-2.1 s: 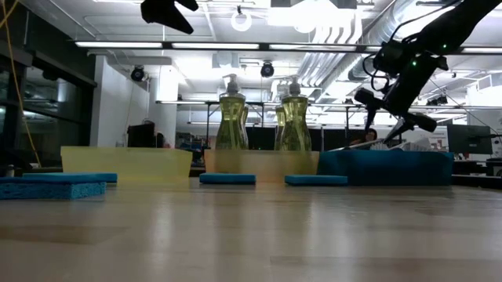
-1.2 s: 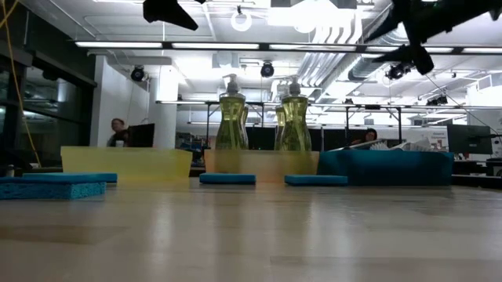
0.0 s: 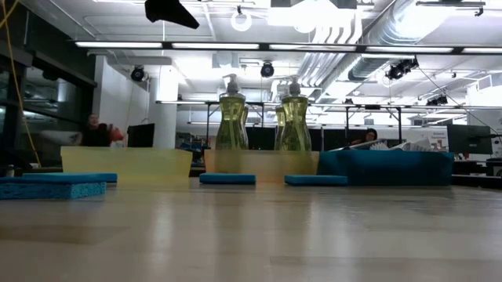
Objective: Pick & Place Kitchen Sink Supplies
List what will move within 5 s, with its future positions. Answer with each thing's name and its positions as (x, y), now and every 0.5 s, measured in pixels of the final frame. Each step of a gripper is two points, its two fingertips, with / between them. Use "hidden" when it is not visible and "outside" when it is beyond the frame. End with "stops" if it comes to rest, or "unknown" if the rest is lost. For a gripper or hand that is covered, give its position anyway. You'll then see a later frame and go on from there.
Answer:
robot's left gripper: (198, 27)/(202, 1) (198, 25)/outside (198, 22)/outside (198, 22)/outside (198, 22)/outside (199, 22)/outside (199, 21)/outside (199, 21)/outside (199, 21)/outside outside outside
robot's right gripper: outside outside (483, 35)/outside outside outside outside outside outside (500, 157)/(500, 157) outside outside

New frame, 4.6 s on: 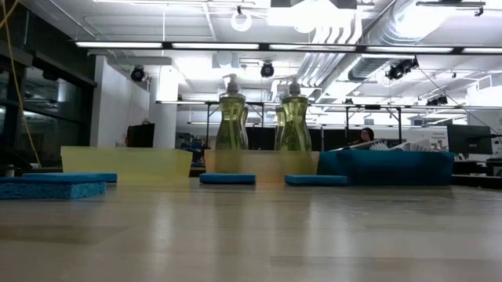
blue sponge: hidden hidden hidden hidden hidden hidden hidden (216, 8) (160, 63) (151, 118) (162, 141)
robot's left gripper: outside outside outside outside outside outside outside outside (164, 47)/(164, 47) (153, 101)/(153, 101) (165, 125)/(165, 125)

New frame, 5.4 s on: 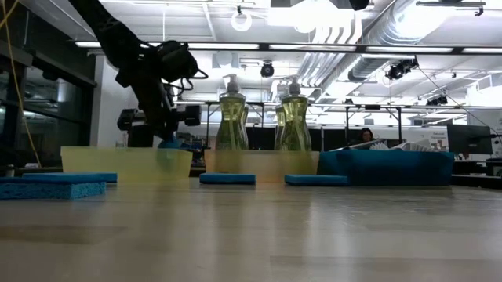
blue sponge: (169, 154) (169, 161) (171, 162) (173, 163) (176, 164) stops
robot's left gripper: (171, 138)/(172, 138) (175, 145)/(175, 145) (173, 149)/(181, 148) (173, 147)/(187, 145) (184, 132)/(196, 131) (185, 102)/(197, 100) (199, 63)/(208, 57) (206, 38)/(213, 27) (203, 16)/(208, 1) stops
robot's right gripper: outside outside outside outside outside outside outside/(319, 7) (314, 67)/(314, 77) (326, 147)/(323, 143) (314, 166)/(314, 160) (312, 170)/(313, 165)

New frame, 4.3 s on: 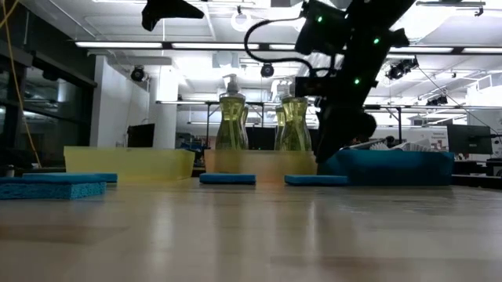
blue sponge: (316, 180) (316, 180) (316, 180) (313, 174) (298, 145) (282, 115) (267, 62) hidden hidden hidden hidden
robot's left gripper: (203, 15)/(208, 0) (203, 16)/(208, 1) (203, 16)/(208, 1) (203, 16)/(208, 1) (203, 16)/(208, 1) (203, 16)/(208, 1) (205, 11)/outside outside outside outside outside
robot's right gripper: (318, 160)/(316, 154) (313, 169)/(314, 164) (314, 171)/(311, 166) (317, 185)/(314, 179) (319, 186)/(318, 184) (312, 180)/(312, 180) (259, 43)/(259, 44) outside outside outside outside

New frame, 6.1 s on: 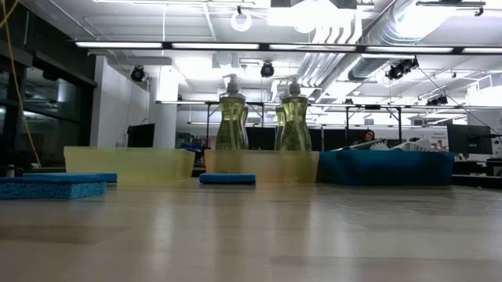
blue sponge: hidden (166, 51) (157, 79) (155, 122) (158, 150) (160, 160) (163, 163) stops
robot's left gripper: outside (183, 18)/(183, 18) (158, 71)/(159, 70) (156, 115)/(157, 115) (160, 141)/(161, 141) (165, 146)/(166, 146) (166, 148)/(170, 147) (166, 147)/(179, 143) (177, 133)/(189, 128) (184, 94)/(193, 86) (189, 43)/(194, 29)
robot's right gripper: outside outside outside outside outside outside outside outside outside outside (270, 68)/(270, 76)

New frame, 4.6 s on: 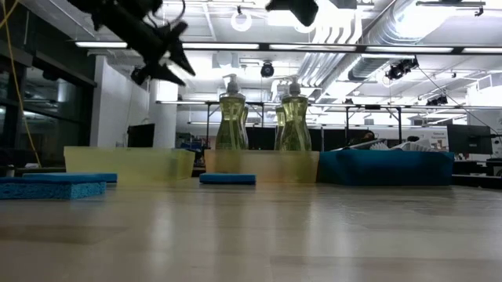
blue sponge: (227, 179) (227, 179) (227, 179) (227, 179) (227, 179) (227, 176) (227, 168) (226, 152) (229, 104) hidden hidden
robot's left gripper: (186, 84)/(194, 75) (189, 37)/(194, 23) (191, 28)/(195, 11) (190, 30)/(194, 13) (187, 34)/(192, 17) (187, 34)/(192, 17) (187, 34)/(192, 17) (187, 35)/(191, 18) (187, 35)/(191, 18) (196, 17)/outside outside
robot's right gripper: outside/(267, 7) (275, 86)/(274, 90) (259, 140)/(260, 137) (250, 170)/(254, 164) (252, 172)/(255, 167) (249, 182)/(253, 178) (252, 184)/(253, 183) (250, 181)/(250, 181) (256, 132)/(256, 132) (257, 25)/(257, 25) outside

